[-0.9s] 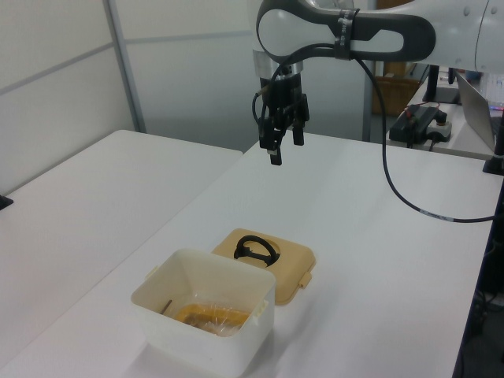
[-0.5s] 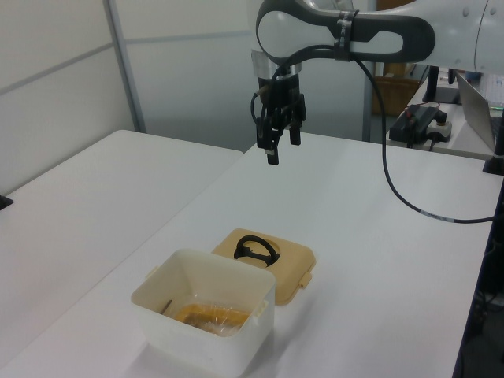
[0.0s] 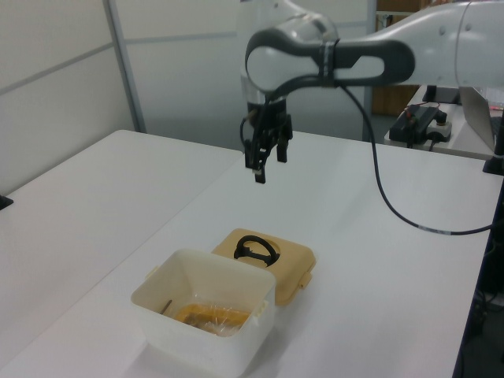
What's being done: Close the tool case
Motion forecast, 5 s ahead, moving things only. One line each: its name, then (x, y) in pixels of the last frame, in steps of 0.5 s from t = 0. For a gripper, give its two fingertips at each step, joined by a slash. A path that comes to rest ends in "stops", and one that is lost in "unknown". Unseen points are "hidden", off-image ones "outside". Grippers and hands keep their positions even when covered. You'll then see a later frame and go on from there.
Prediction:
tan tool case lid with black handle: (258, 265) (258, 265) (258, 265) (258, 265) (258, 265) (254, 263) (253, 240) (252, 215) (236, 226) (215, 246) (208, 272)
gripper: (282, 163)/(262, 183) (264, 200)/(246, 222) (265, 218)/(247, 240) (267, 227)/(249, 249) (261, 241)/(250, 253) (254, 246)/(251, 249) (252, 220)/(250, 222) (255, 187)/(252, 189) (239, 200)/(236, 203) (216, 220)/(214, 223) (208, 245)/(205, 248)

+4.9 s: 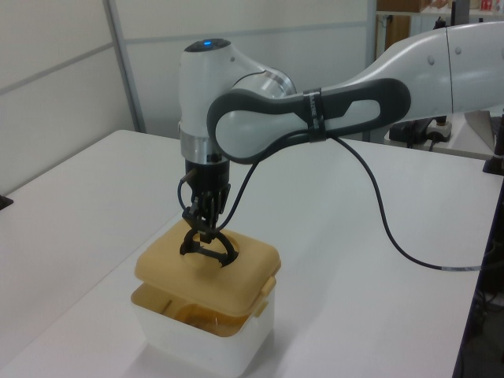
tan tool case lid with black handle: (208, 266) (208, 285) stops
gripper: (209, 238)/(206, 240) (208, 257)/(205, 261) (216, 247)/(199, 265) (220, 232)/(196, 258) (241, 197)/(218, 222) (279, 160)/(259, 180) (304, 142)/(285, 162) (305, 141)/(287, 160) (306, 139)/(288, 159) (304, 141)/(286, 161) (303, 142)/(285, 162)

